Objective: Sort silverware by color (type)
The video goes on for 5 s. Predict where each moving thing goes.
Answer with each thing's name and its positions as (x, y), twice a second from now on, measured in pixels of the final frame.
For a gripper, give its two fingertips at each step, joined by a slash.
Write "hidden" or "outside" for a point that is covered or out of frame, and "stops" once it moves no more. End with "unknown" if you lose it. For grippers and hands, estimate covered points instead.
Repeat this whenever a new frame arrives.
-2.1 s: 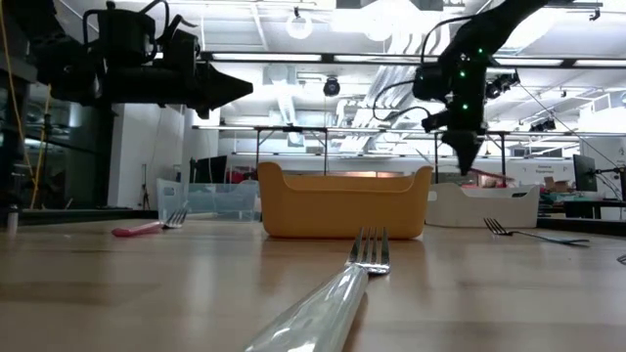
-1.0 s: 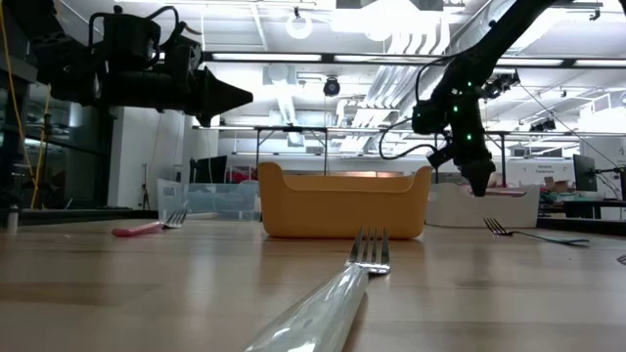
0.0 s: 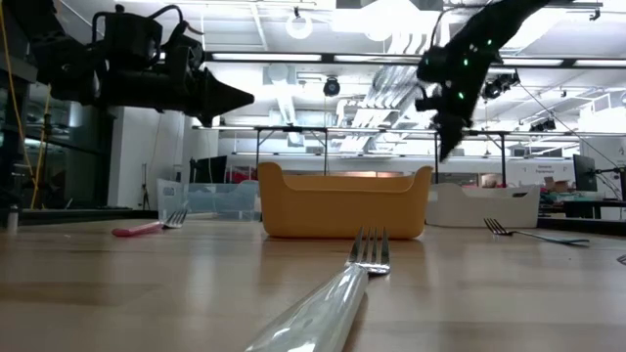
robot's left gripper: (254, 99)/(254, 99) (254, 98)/(254, 98) (254, 101)/(254, 101) (255, 99)/(255, 99) (255, 99)/(255, 99) (255, 100)/(255, 100) (254, 101)/(254, 101) (254, 106)/(254, 106) (254, 107)/(254, 107) (253, 110)/(253, 110) (251, 118)/(251, 118)
robot's right gripper: (437, 161)/(437, 161) (370, 165)/(371, 165) (349, 194)/(353, 195) (350, 220)/(353, 220) (355, 227)/(356, 228) (359, 213)/(359, 213) (360, 157)/(360, 157) (357, 147)/(357, 148) (360, 200)/(361, 200) (381, 165)/(384, 167) (554, 129)/(548, 132)

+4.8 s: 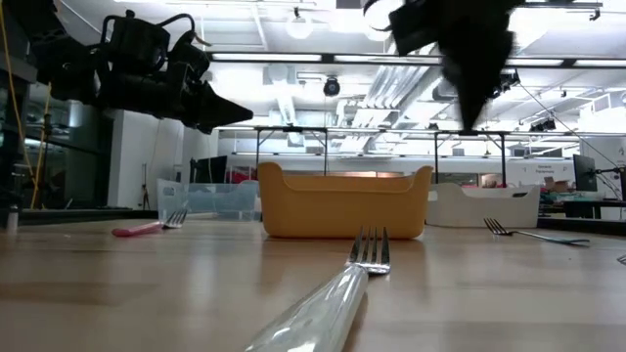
cream-handled fork: (622, 259) (622, 259) (622, 259) (621, 259) (620, 258) hidden hidden hidden hidden hidden (417, 108)
robot's left gripper: (252, 115)/(252, 115) (252, 116)/(252, 116) (254, 115)/(254, 115) (252, 127)/(252, 127) (252, 128)/(252, 128) (252, 128)/(252, 128) (252, 125)/(252, 125) (252, 124)/(252, 124) (253, 125)/(252, 125) (253, 125)/(252, 125) (255, 111)/(254, 110)
robot's right gripper: (475, 133)/(473, 136) outside outside outside outside outside outside outside outside (611, 182)/(610, 182) (356, 96)/(356, 96)

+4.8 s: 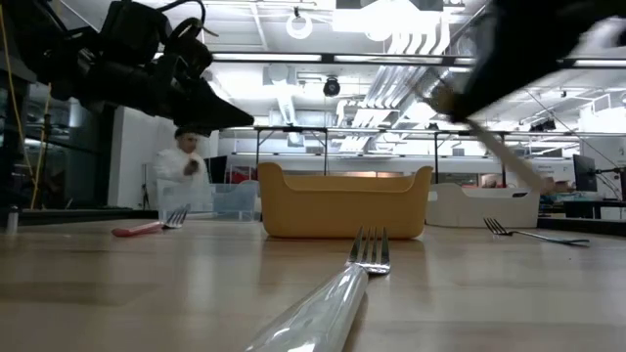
cream-handled fork: (482, 136) (318, 65) (273, 43) (265, 37) (269, 37) (255, 59) (230, 120) (210, 163) (204, 187) (205, 202) (206, 214)
robot's left gripper: (253, 121)/(253, 120) (256, 93)/(253, 89) (252, 46)/(244, 38) (284, 29)/(277, 21) (287, 30)/(286, 29) (267, 89)/(267, 89) (228, 143)/(228, 143) (208, 169)/(209, 170) (197, 197)/(197, 198) (193, 197)/(194, 200) (209, 162)/(209, 162)
robot's right gripper: (447, 123)/(447, 123) (277, 17)/(277, 17) outside outside outside (298, 40)/(304, 40) (324, 109)/(325, 108) (356, 85)/(357, 85) (372, 72)/(372, 72) (373, 74)/(373, 74) (379, 79)/(379, 79)

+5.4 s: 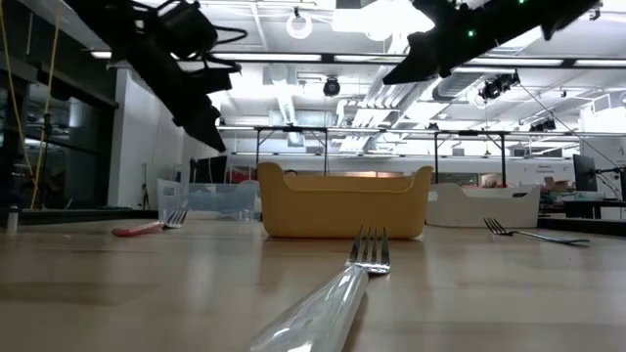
dark metal fork: (533, 234) (533, 234) (533, 234) (533, 234) (533, 234) (518, 234) (521, 234) (518, 234) (521, 234) (519, 231) (487, 196)
robot's left gripper: (224, 149)/(224, 149) (244, 145)/(244, 145) (258, 121)/(258, 121) (259, 118)/(259, 118) (258, 120)/(258, 120) (257, 123)/(257, 123) (257, 120)/(257, 120) (254, 127)/(254, 127) stops
robot's right gripper: (384, 83)/(384, 83) (394, 98)/(396, 98) (407, 144)/(413, 143) (477, 183)/(488, 182) (516, 220)/(529, 220) (510, 237)/(523, 239) (493, 222)/(508, 224) (503, 232)/(514, 234) (490, 220)/(508, 224) (506, 241)/(513, 242) (491, 202)/(492, 202)

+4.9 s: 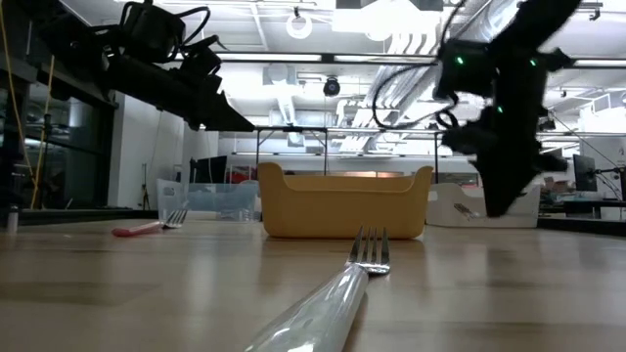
dark metal fork: (503, 216) (423, 115) hidden hidden hidden hidden hidden hidden hidden hidden hidden
robot's left gripper: (253, 128)/(253, 128) (253, 128)/(253, 128) (252, 130)/(252, 130) (251, 133)/(251, 133) (250, 134)/(250, 134) (249, 136)/(249, 136) (240, 151)/(240, 151) (185, 181)/(187, 181) (171, 184)/(181, 182) (160, 204)/(175, 204) (153, 226)/(169, 228)
robot's right gripper: (495, 218)/(496, 219) (404, 118)/(405, 118) (326, 163)/(326, 163) (327, 193)/(328, 193) (333, 171)/(334, 171) (345, 130)/(345, 131) (376, 128)/(376, 128) (384, 138)/(384, 138) stops

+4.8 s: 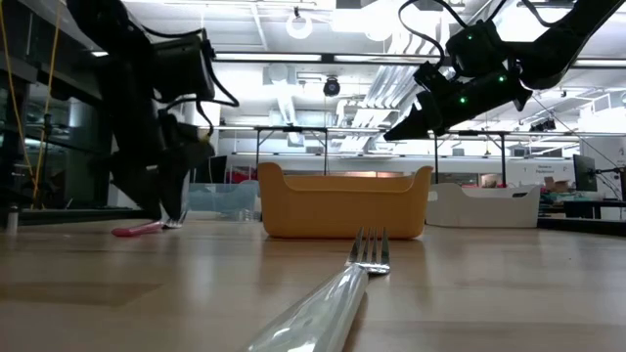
pink-handled fork: (151, 226) (149, 224) (140, 217) (188, 182) (235, 147) (263, 105) (266, 92) (270, 88) (275, 87) (296, 97) (347, 129)
robot's left gripper: (159, 218)/(175, 218) (156, 226)/(164, 227) (168, 214)/(170, 214) (222, 169)/(223, 169) (258, 143)/(259, 142) (271, 90)/(271, 89) (272, 81)/(272, 80) (273, 69)/(273, 68) (274, 75)/(275, 68) (274, 87)/(276, 80) (273, 99)/(275, 92)
robot's right gripper: (384, 139)/(384, 139) (384, 139)/(384, 139) (384, 139)/(384, 139) (381, 140)/(381, 140) (348, 142)/(349, 146) (286, 104)/(289, 118) (262, 85)/(263, 101) (260, 78)/(260, 88) (260, 84)/(260, 88) (281, 97)/(281, 101) (405, 161)/(406, 161)

